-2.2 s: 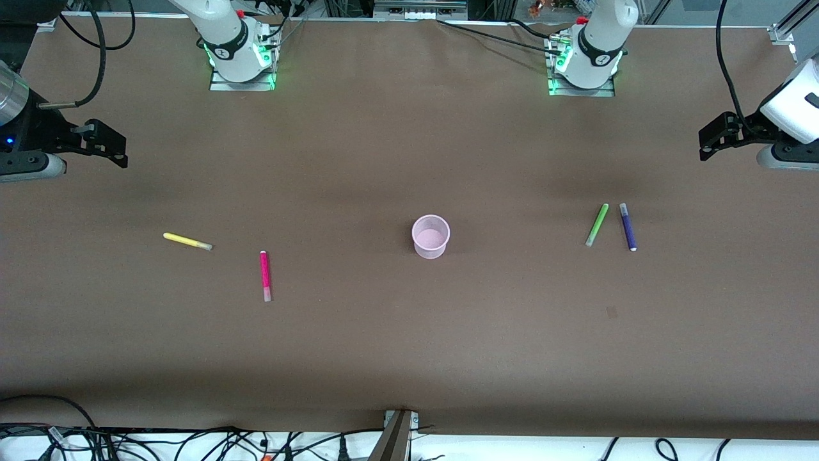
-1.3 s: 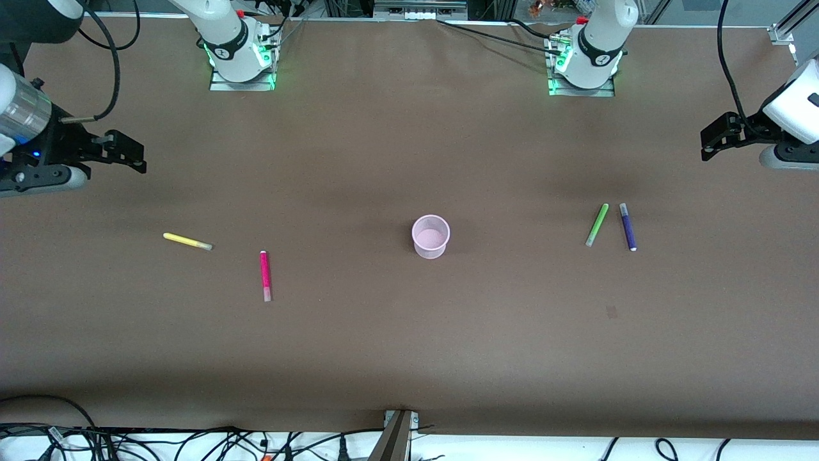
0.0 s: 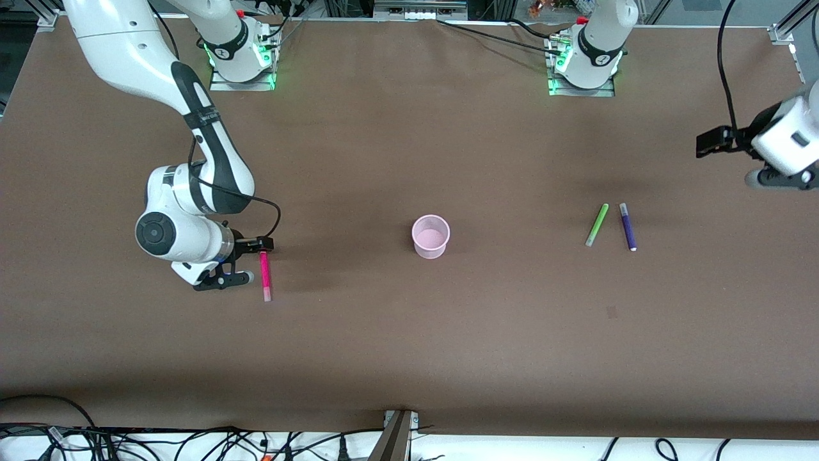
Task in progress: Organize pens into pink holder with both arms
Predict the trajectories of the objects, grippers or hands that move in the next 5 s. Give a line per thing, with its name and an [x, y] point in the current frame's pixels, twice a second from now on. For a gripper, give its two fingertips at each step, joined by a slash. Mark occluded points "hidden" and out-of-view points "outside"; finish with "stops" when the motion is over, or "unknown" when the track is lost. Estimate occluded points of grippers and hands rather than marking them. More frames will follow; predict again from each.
pink pen: [266, 275] [266, 275] [268, 274] [287, 264] [343, 237] [398, 219] [431, 212] [440, 218] [443, 223] [440, 228] [437, 233]
purple pen: [628, 227] [628, 227] [628, 227] [628, 227] [630, 226] [642, 223] [653, 218] [666, 209] [661, 201] [635, 194] [609, 187]
robot's left gripper: [699, 154]/[750, 155] [654, 209]/[694, 211] [634, 232]/[669, 233] [616, 241]/[648, 243] [625, 245]/[634, 246] [629, 247]/[636, 247] [656, 238]/[664, 239] [666, 231]/[675, 232] [664, 233]/[674, 234] [662, 231]/[671, 232] [611, 215]/[619, 217]
robot's right gripper: [238, 252]/[268, 248] [252, 258]/[275, 254] [261, 258]/[267, 257] [281, 244]/[287, 244] [352, 210]/[357, 213] [411, 192]/[414, 197] [445, 195]/[447, 201] [455, 200]/[457, 206] [456, 208]/[458, 214] [440, 210]/[450, 236] [323, 224]/[340, 254]

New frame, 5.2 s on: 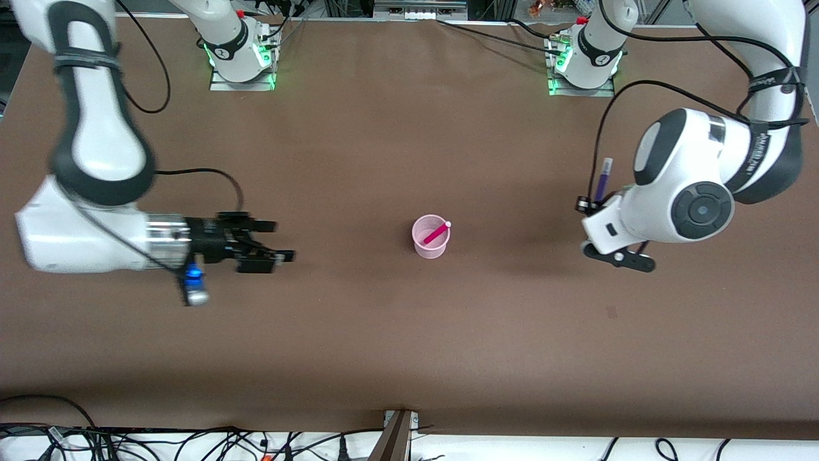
purple pen: [601, 184] [542, 204] [483, 224] [424, 243] [415, 242] [415, 239] hidden [426, 237] stops
robot's left gripper: [587, 210]/[595, 212] [512, 212]/[519, 216] [457, 235]/[462, 241] [407, 245]/[411, 252] [402, 241]/[404, 248] [399, 234]/[405, 251] [392, 213]/[404, 251] [417, 179]/[435, 217] [471, 188]/[508, 208] [580, 227]/[625, 232] [696, 210]/[749, 205]
robot's right gripper: [275, 227]/[292, 254] [172, 196]/[208, 205] [107, 165]/[153, 169] [90, 164]/[137, 168] [93, 165]/[141, 170] [92, 167]/[140, 172] [93, 170]/[141, 174] stops

